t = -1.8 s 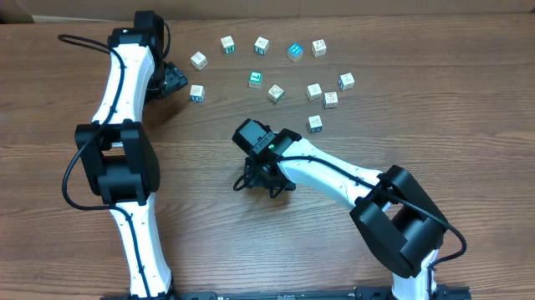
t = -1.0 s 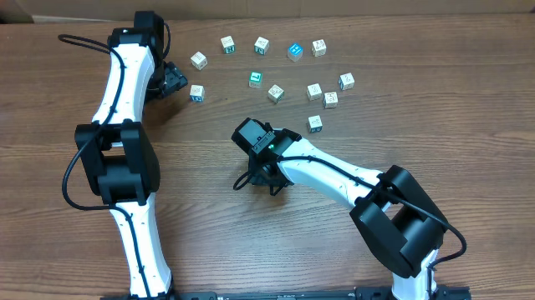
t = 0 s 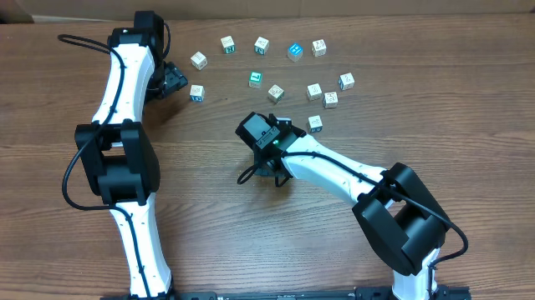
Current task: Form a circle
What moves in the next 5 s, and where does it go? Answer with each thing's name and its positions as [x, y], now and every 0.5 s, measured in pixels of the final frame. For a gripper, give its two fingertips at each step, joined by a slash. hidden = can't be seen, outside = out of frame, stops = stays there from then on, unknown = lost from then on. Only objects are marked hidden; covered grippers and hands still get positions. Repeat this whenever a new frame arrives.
robot's right gripper: [270, 165]/[281, 165] [266, 166]/[283, 166] [269, 169]/[278, 169] [268, 167]/[278, 166] [269, 168]/[280, 168] [269, 167]/[278, 167] [268, 167]/[278, 166] [267, 167]/[280, 166] [265, 169]/[285, 168] [265, 151]/[290, 152] [307, 124]/[344, 135]

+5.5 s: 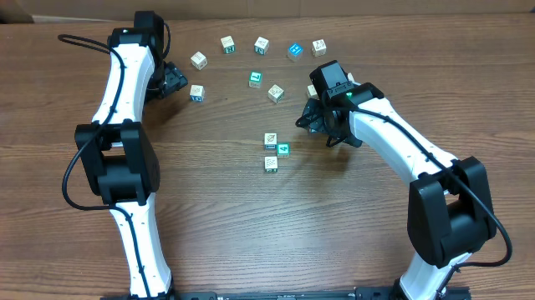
robot's right gripper: [311, 122]/[348, 134] [311, 122]/[348, 134] [311, 122]/[348, 134] [311, 122]/[348, 134] [311, 121]/[348, 134] [310, 119]/[347, 132] [310, 117]/[346, 128] [321, 63]/[359, 78] [328, 56]/[367, 73] [325, 69]/[362, 81] [327, 81]/[354, 89]

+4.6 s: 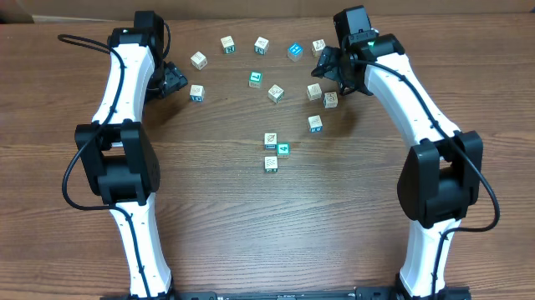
white picture block: [330, 100] [330, 100] [331, 102] [333, 103] [333, 103] [319, 103] [301, 103] [288, 103] hidden hidden hidden
robot's right gripper: [326, 69]/[359, 81] [328, 84]/[352, 92] [329, 93]/[349, 96] [328, 97]/[347, 98] [331, 96]/[343, 97] [332, 96]/[339, 96] [332, 97]/[339, 98] [262, 106]/[270, 106] [223, 140]/[230, 139] [232, 147]/[239, 146] [235, 148]/[242, 148]

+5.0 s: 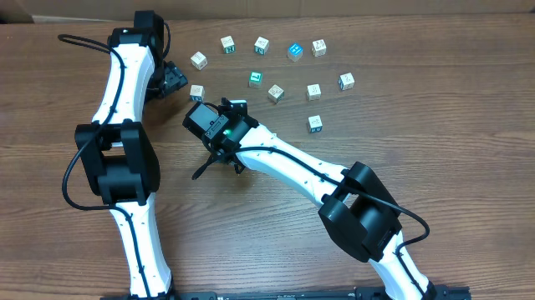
robot's right gripper: [235, 148]/[242, 148] [235, 148]/[242, 148] [237, 151]/[244, 151] [239, 154]/[245, 154] [241, 153]/[248, 153] [244, 154]/[250, 153] [247, 154]/[254, 154] stops

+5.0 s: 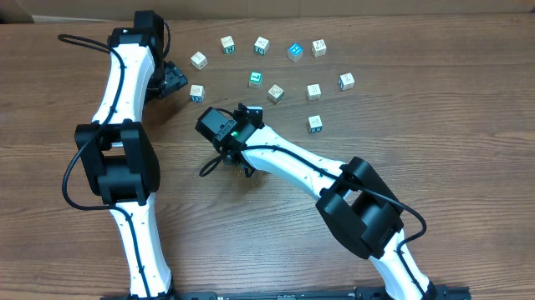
robot's right gripper: [249, 153]/[257, 153] [253, 150]/[261, 151] [255, 150]/[263, 150] [257, 151]/[265, 151] [257, 151]/[266, 151] [258, 150]/[270, 150] [257, 149]/[267, 149] [257, 149]/[267, 149] [254, 149]/[268, 149] [262, 148]/[277, 148] [268, 167]/[284, 168]

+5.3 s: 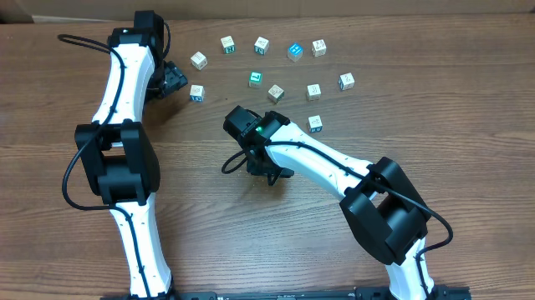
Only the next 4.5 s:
robot's right gripper: [266, 169]/[282, 170] [268, 169]/[283, 170] [267, 166]/[282, 167] [267, 166]/[281, 167] [268, 166]/[280, 167] [270, 168]/[280, 169] [269, 167]/[279, 167] [267, 167]/[281, 167] [264, 161]/[279, 161] [306, 130]/[326, 134]

